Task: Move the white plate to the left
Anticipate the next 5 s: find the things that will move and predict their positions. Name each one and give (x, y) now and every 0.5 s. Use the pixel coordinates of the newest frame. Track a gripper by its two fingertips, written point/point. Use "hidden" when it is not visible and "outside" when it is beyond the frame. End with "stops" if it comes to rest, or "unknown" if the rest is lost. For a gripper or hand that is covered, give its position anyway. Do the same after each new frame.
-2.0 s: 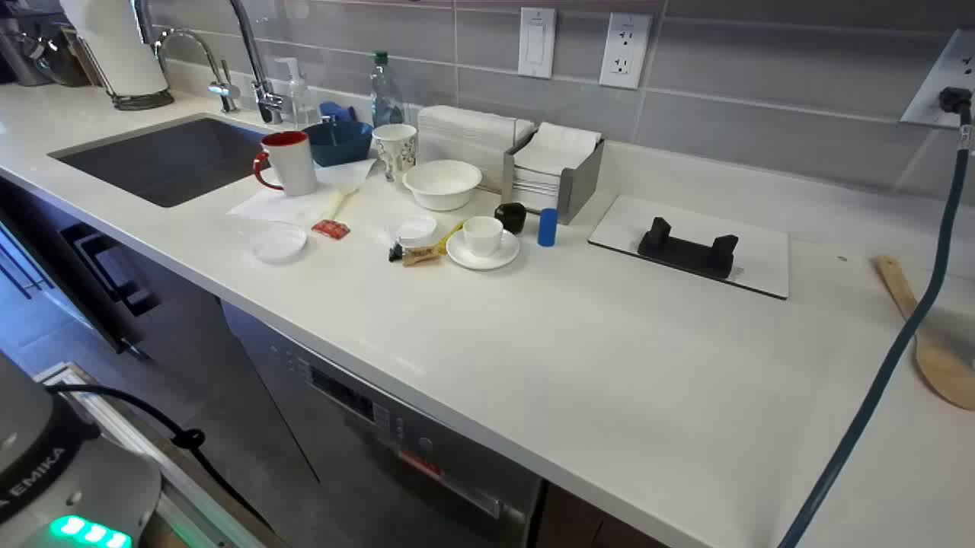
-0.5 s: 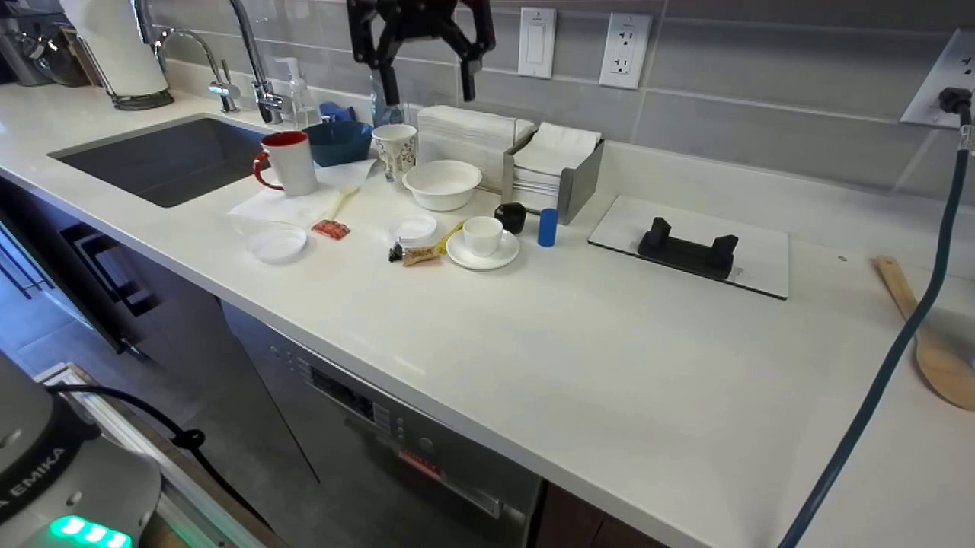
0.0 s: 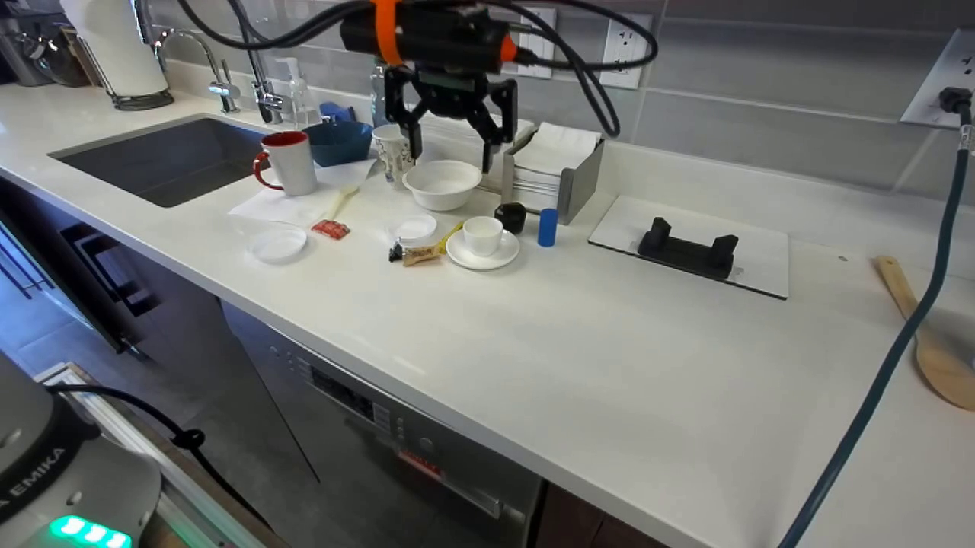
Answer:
gripper: (486, 169)/(421, 157) (494, 197)/(432, 172) (507, 202)/(447, 175) (541, 249)/(490, 213) (550, 271)/(507, 236) (540, 271)/(516, 251) (530, 263)/(505, 242) (517, 262)/(505, 251) (515, 263)/(501, 251) (509, 260)/(506, 257) (506, 260)/(502, 257)

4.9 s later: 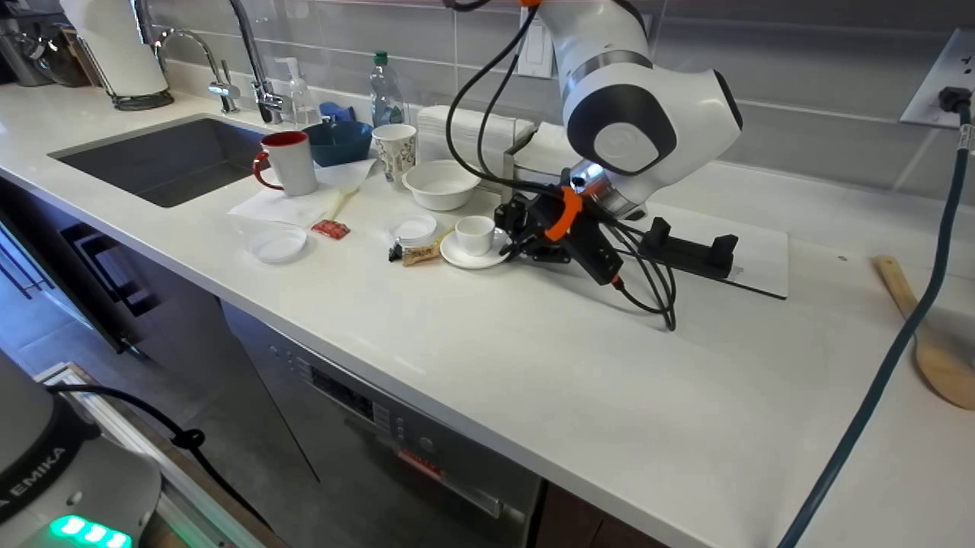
white saucer plate: (475, 248) (475, 250) (452, 215) (428, 179) (398, 156) (384, 158) (371, 163) (363, 171) (354, 179) (355, 184) (359, 189)
small white cup: (474, 234) (474, 236) (452, 202) (428, 165) (400, 142) (385, 145) (373, 150) (364, 159) (356, 168) (356, 173) (360, 177)
gripper: (506, 260)/(503, 256) (506, 262)/(503, 258) (503, 245)/(500, 241) (479, 199)/(476, 195) (414, 171)/(412, 167) (408, 173)/(405, 169) (391, 180)/(388, 176) (360, 188)/(358, 185) (373, 192)/(370, 188) (385, 201)/(383, 197) (393, 207)/(391, 204)

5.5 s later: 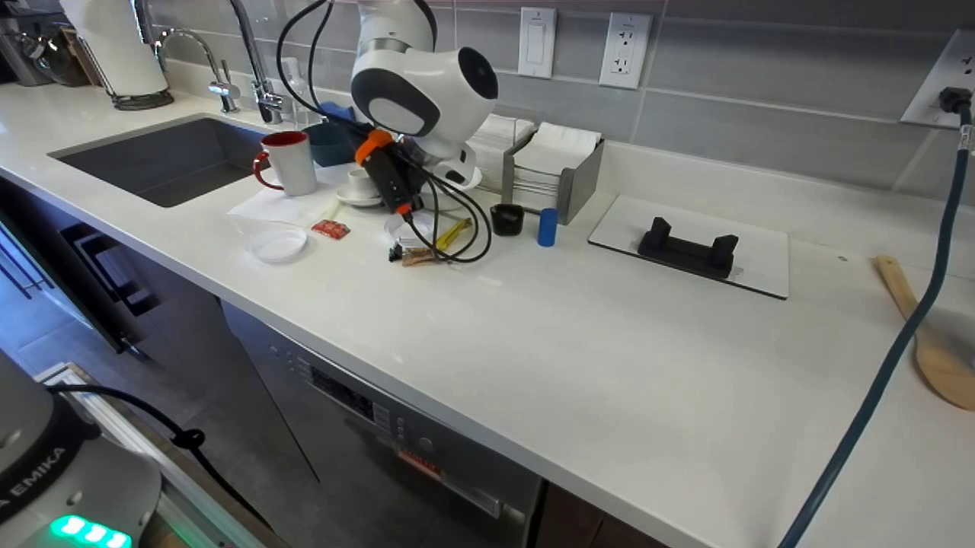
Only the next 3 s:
gripper: (384, 205)/(382, 201) (387, 204)/(385, 201) (391, 210)/(385, 200) (393, 212)/(375, 182) stops

